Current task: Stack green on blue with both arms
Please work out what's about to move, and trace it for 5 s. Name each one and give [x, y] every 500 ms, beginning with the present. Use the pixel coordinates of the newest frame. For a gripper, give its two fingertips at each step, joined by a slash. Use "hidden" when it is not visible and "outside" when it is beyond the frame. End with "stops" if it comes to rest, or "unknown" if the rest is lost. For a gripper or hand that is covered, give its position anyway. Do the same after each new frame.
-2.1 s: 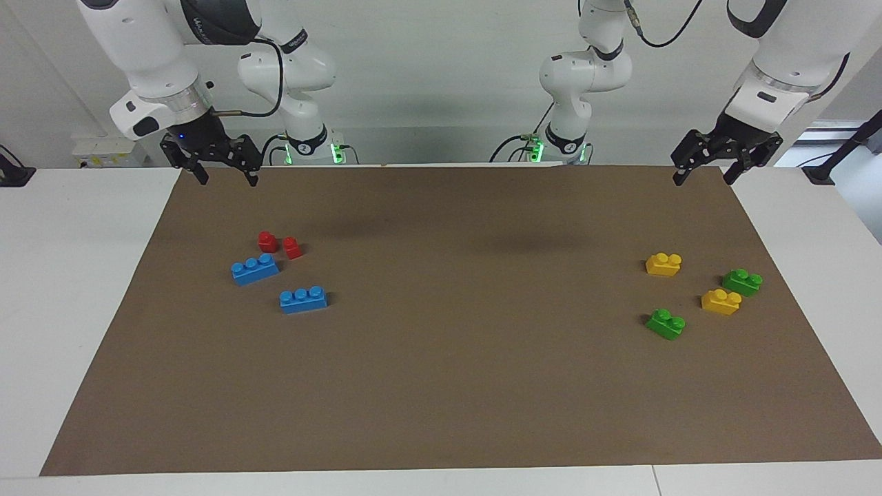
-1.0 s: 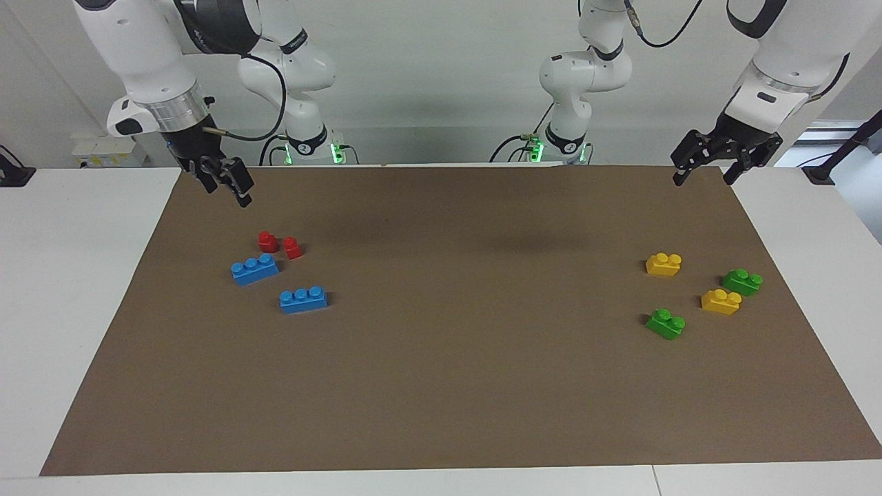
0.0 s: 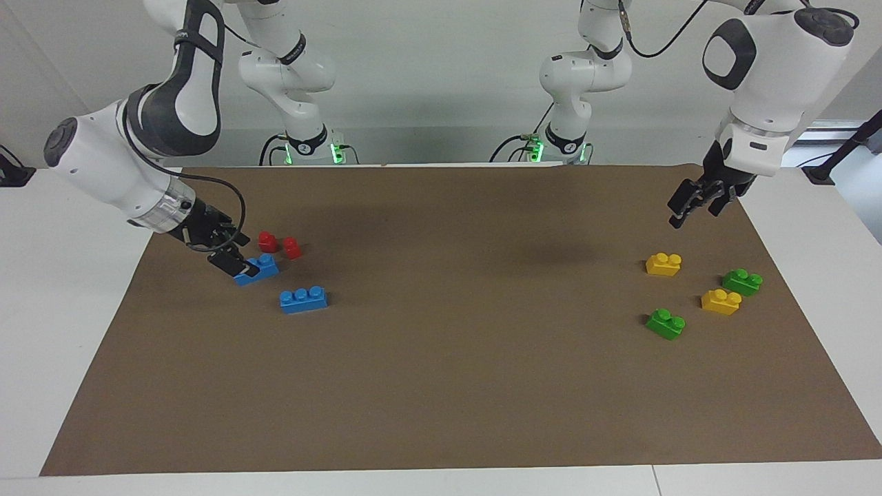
long blue brick: [303, 300] [303, 300] [303, 300] [303, 300] [303, 300] [303, 300] [304, 298] [410, 259] [480, 255] [485, 262] [478, 273]
green brick: [666, 324] [666, 324] [666, 324] [666, 324] [666, 324] [666, 324] [666, 324] [664, 323] [657, 303] [630, 273] [548, 262]
robot's left gripper: [680, 225]/[715, 213] [679, 266]/[704, 247] [676, 296]/[692, 271] [676, 322]/[690, 295] [677, 334]/[689, 307] [679, 338]/[688, 310] [677, 338]/[683, 318] [678, 337]/[681, 327] [674, 312]/[675, 300] [626, 277]/[623, 265] [557, 271]/[553, 259]
robot's right gripper: [248, 245]/[257, 273] [255, 262]/[261, 291] [271, 275]/[278, 306] [281, 283]/[286, 314] [283, 287]/[287, 318] [290, 293]/[293, 314] [293, 299]/[296, 310] [400, 255]/[405, 267] [470, 253]/[471, 265] [467, 264]/[467, 275] [463, 270]/[463, 281]

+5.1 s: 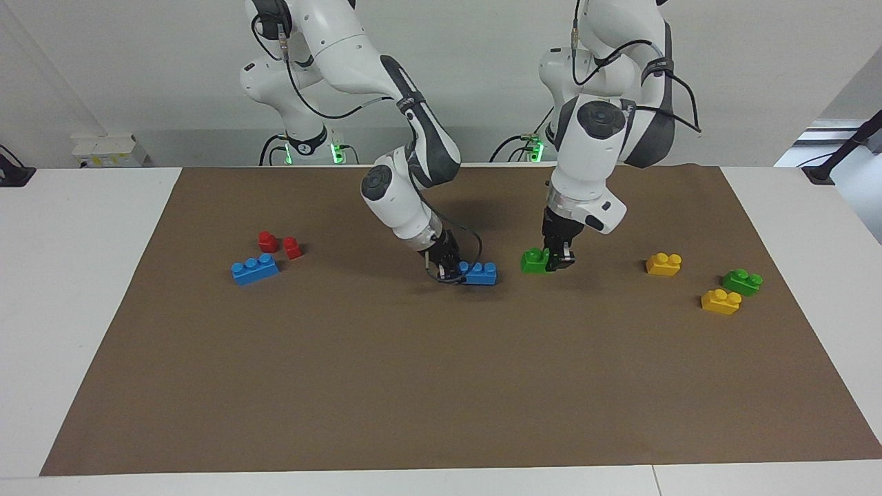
green brick: [537, 260] [509, 260] [496, 259] [490, 262] stops
robot's left gripper: [551, 270]/[548, 258] [519, 267]/[516, 256] [507, 269]/[505, 258] [502, 270]/[499, 259] [500, 271]/[498, 261] [507, 277]/[504, 254] [558, 275]/[553, 246] [617, 280]/[618, 249] [667, 266]/[685, 240] [687, 228]/[728, 217] [677, 196]/[723, 193]
robot's right gripper: [464, 270]/[464, 281] [466, 270]/[467, 281] [466, 270]/[467, 281] [466, 270]/[467, 281] [467, 269]/[468, 280] [465, 266]/[465, 285] [440, 270]/[440, 299] [351, 268]/[364, 296] [264, 243]/[298, 254] [223, 190]/[270, 189] [209, 188]/[257, 186]

